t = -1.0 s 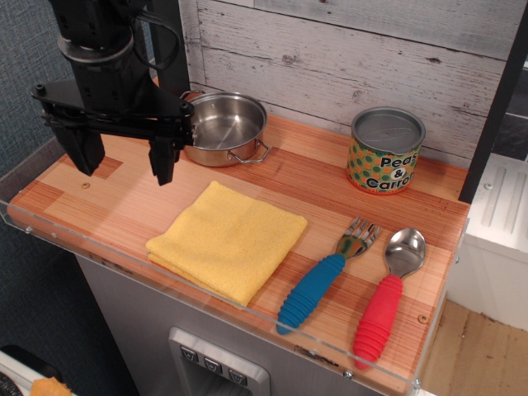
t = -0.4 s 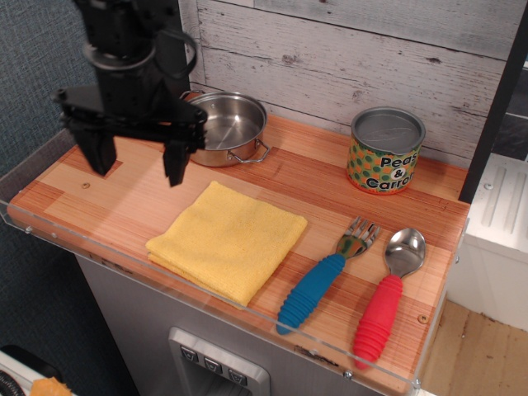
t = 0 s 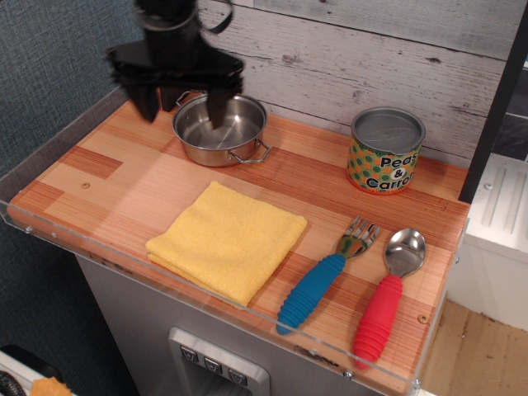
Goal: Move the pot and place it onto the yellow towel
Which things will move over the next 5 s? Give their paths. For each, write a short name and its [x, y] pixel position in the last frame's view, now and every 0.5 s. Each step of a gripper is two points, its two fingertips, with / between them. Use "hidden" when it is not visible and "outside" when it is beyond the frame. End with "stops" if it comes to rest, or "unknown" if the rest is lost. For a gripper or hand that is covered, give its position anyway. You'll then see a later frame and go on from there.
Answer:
small steel pot: [221, 129] [221, 129] [221, 129] [221, 129] [221, 129] [222, 128] [214, 116] [209, 121] [209, 152] [223, 187] [225, 215]
black robot gripper: [149, 121]/[216, 128] [207, 90]/[266, 93] [250, 103]/[304, 106] [250, 123]/[301, 129] [249, 144]/[298, 152] [257, 144]/[275, 150] [251, 128]/[264, 134] [248, 134]/[261, 142] [248, 170]/[262, 178] [261, 211]/[276, 220] [262, 241]/[277, 251]

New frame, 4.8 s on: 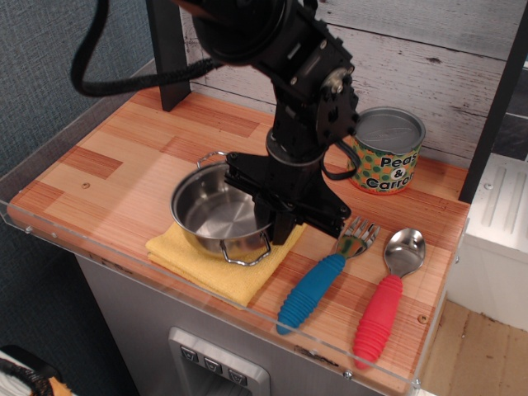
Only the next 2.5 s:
small steel pot: [226, 210] [224, 223] stops
black robot gripper: [263, 235]/[279, 245] [259, 250]/[274, 259] [252, 252]/[283, 267] [250, 206]/[304, 225] [262, 163]/[329, 182] [292, 124]/[359, 136]

